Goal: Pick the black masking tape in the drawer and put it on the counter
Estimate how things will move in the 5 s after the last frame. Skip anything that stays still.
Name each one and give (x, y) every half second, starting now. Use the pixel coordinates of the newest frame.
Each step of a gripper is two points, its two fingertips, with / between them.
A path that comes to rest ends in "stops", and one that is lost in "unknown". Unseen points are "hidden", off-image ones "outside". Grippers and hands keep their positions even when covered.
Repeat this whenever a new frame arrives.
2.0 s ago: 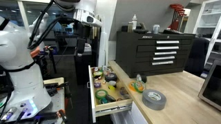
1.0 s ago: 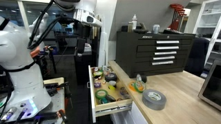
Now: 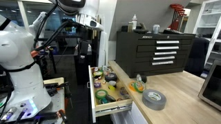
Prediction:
gripper: (82, 63)/(80, 59) (88, 66)/(83, 63) (91, 68)/(85, 66) (98, 69)/(91, 67) (102, 69)/(95, 67) (102, 71)/(94, 69) (102, 79)/(93, 77) (106, 84)/(97, 82) (109, 89)/(101, 86) (110, 89)/(102, 87) (110, 91)/(101, 89)

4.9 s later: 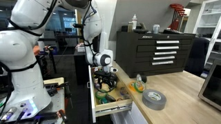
black tape roll: (110, 99) (110, 99) (110, 99) (111, 98) (112, 98) (113, 98) (115, 92) (116, 85) (119, 80) (126, 80) (134, 78)
gripper: (110, 91)/(101, 89) (111, 92)/(102, 90) (110, 97)/(102, 93) (110, 99)/(104, 96) (109, 98)/(106, 97) (109, 97)/(108, 97) (112, 92)/(111, 92) (112, 84)/(111, 84) (116, 80)/(115, 79) (123, 80)/(122, 79) (130, 78)/(129, 78)

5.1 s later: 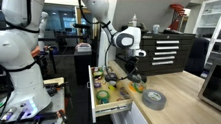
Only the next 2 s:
black tape roll: (135, 78) (143, 82) (151, 86) (150, 89) (149, 91)
gripper: (131, 78)/(130, 77) (140, 80)/(139, 80) (147, 85)/(146, 84) (150, 88)/(144, 84) (151, 84)/(141, 79)

